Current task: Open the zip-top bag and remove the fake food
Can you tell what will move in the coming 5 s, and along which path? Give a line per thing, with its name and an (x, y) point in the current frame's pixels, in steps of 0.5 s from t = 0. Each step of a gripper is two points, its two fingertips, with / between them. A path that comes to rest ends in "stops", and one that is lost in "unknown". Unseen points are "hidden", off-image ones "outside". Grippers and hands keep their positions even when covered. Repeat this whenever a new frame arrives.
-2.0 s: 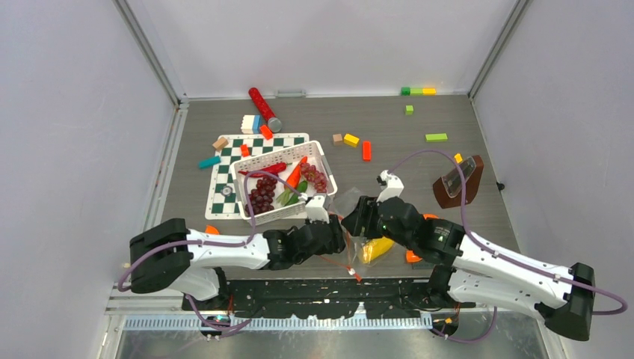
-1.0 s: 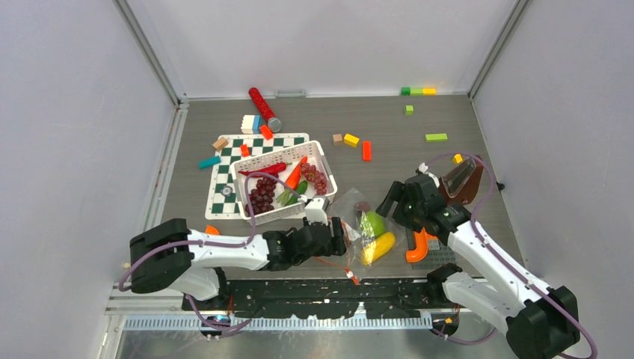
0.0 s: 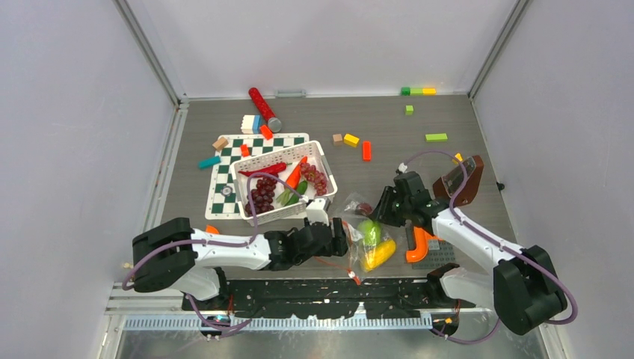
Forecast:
green fake apple: (369, 233) (367, 239) (363, 244) (356, 250) (351, 253) (346, 255) (336, 253) (320, 247) (303, 237) (290, 222) (278, 207)
small dark red fake fruit: (364, 209) (365, 214) (366, 219) (363, 221) (362, 221) (364, 222) (367, 221) (370, 221) stops
robot's left gripper: (333, 238)/(350, 240) (335, 238)/(356, 240) (343, 239)/(366, 242) (345, 242)/(368, 245) (349, 243)/(369, 245) (344, 244)/(365, 247) (334, 240)/(355, 246) (320, 239)/(342, 244) (297, 223)/(320, 226) (283, 210)/(305, 211) (272, 196)/(296, 196)
robot's right gripper: (372, 217)/(378, 219) (375, 225)/(375, 225) (370, 233)/(370, 233) (362, 238)/(362, 238) (358, 237)/(358, 237) (365, 239)/(365, 239) (372, 238)/(372, 238) (375, 238)/(375, 238) stops

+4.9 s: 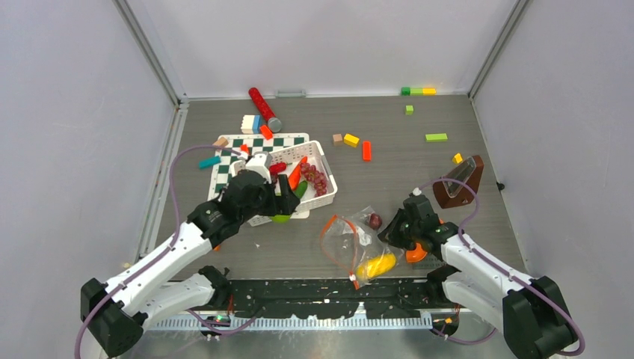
green fake apple: (280, 210) (272, 197) (265, 185) (257, 180) (251, 177) (248, 174) stops
robot's left gripper: (274, 199)/(297, 199) (265, 185)/(287, 183) (260, 179)/(282, 176) (247, 174)/(269, 169) (238, 173)/(265, 166) (226, 164)/(255, 156) (230, 167)/(257, 159) (252, 183)/(276, 177) (279, 201)/(303, 198) (299, 221)/(322, 219) (318, 226)/(333, 226)

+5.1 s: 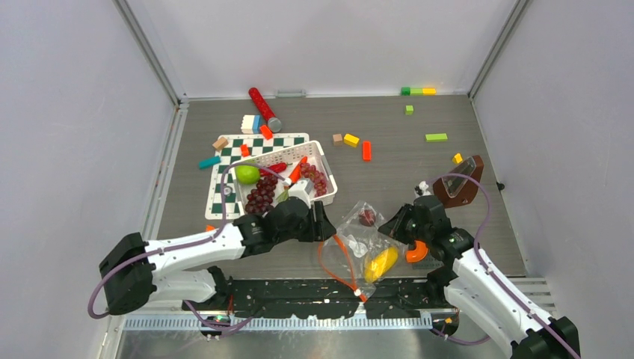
clear zip-top bag: (361, 250) (363, 246) (367, 247) (370, 249) (376, 254) (379, 257) stops
yellow fake fruit: (381, 265) (383, 261) (384, 262) (385, 264) (389, 268) (391, 270) (393, 270) (394, 272) stops
small dark red fake fruit: (367, 216) (369, 213) (367, 215) (364, 217) (364, 223) hidden hidden hidden hidden (365, 232) (367, 231)
robot's left gripper: (321, 230)/(335, 230) (324, 238)/(332, 239) (338, 251)/(345, 253) (356, 254)/(363, 257) (362, 263)/(372, 268) (366, 265)/(379, 273) (367, 267)/(382, 277) (368, 267)/(385, 280) (379, 268)/(395, 281) (383, 272)/(395, 281) (383, 272)/(398, 283)
robot's right gripper: (380, 229)/(380, 229) (388, 228)/(388, 228) (389, 229)/(389, 229) (387, 231)/(387, 232) (387, 235)/(387, 235) (387, 238)/(387, 238) stops

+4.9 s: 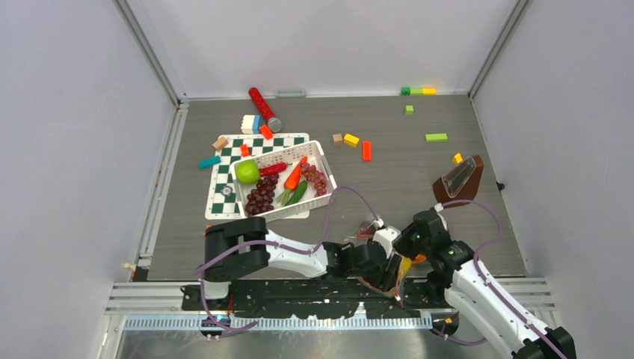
clear zip-top bag: (380, 260) (380, 259) (379, 255) (377, 253) (376, 253) (375, 253) stops
yellow fake fruit: (399, 273) (398, 274) hidden hidden hidden hidden hidden hidden (375, 249) (369, 245) (360, 238)
small dark red fake fruit: (367, 231) (369, 230) (371, 230) (374, 230) (375, 228) (375, 227) (375, 227) (378, 226) stops
robot's left gripper: (384, 272)/(398, 283) (382, 271)/(394, 281) (358, 264)/(372, 273) (339, 261)/(360, 274) (342, 263)/(356, 272) (345, 261)/(359, 271) (346, 261)/(360, 270) (350, 263)/(362, 271) (355, 258)/(368, 265) (349, 252)/(362, 257) (342, 251)/(355, 255)

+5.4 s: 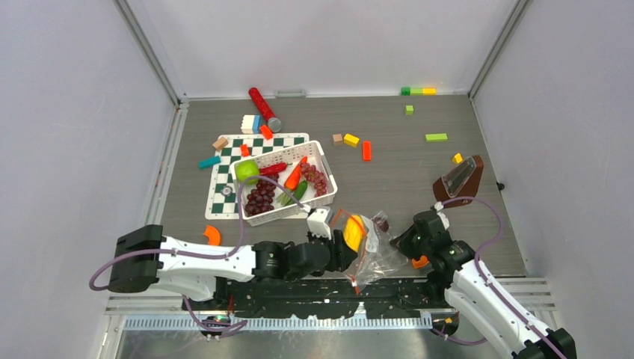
yellow fake fruit: (354, 234) (339, 235) (305, 226) (282, 198) (302, 172) (313, 165) (316, 172) (316, 175) (316, 178) (313, 181) (307, 183)
robot's left gripper: (343, 249)/(355, 252) (330, 256)/(342, 259) (290, 240)/(302, 242) (275, 219)/(289, 221) (294, 189)/(307, 187) (308, 181)/(320, 179) (312, 185)/(323, 180) (313, 184)/(329, 176) (306, 180)/(325, 173) (313, 193)/(327, 193) (318, 221)/(327, 222)
robot's right gripper: (392, 244)/(392, 244) (395, 243)/(395, 243) (398, 239)/(398, 239) (397, 239)/(397, 239) (397, 240)/(397, 240) (397, 241)/(397, 241) (397, 242)/(397, 242) (397, 242)/(397, 242) (397, 241)/(397, 241) (396, 225)/(406, 234) (389, 212)/(411, 224)

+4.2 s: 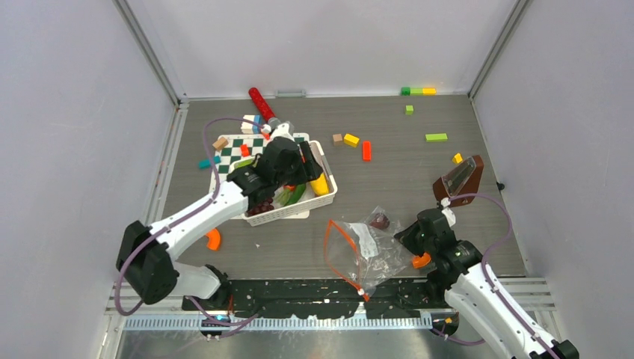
robot's left gripper: (305, 174)/(322, 170) (309, 211)/(322, 211) (329, 232)/(335, 234) (340, 252)/(344, 253) (333, 259)/(336, 260) (335, 260)/(338, 260) (332, 256)/(334, 257) (332, 255)/(333, 256) (331, 255)/(331, 255) (327, 255)/(329, 255) (322, 253)/(335, 255)
robot's right gripper: (397, 237)/(397, 237) (395, 217)/(412, 230) (383, 209)/(405, 220) (378, 205)/(399, 213) (375, 206)/(390, 212) (377, 213)/(378, 213) (380, 208)/(380, 208) (369, 213)/(369, 213) (382, 208)/(382, 208) (387, 208)/(387, 208) (384, 218)/(384, 218)

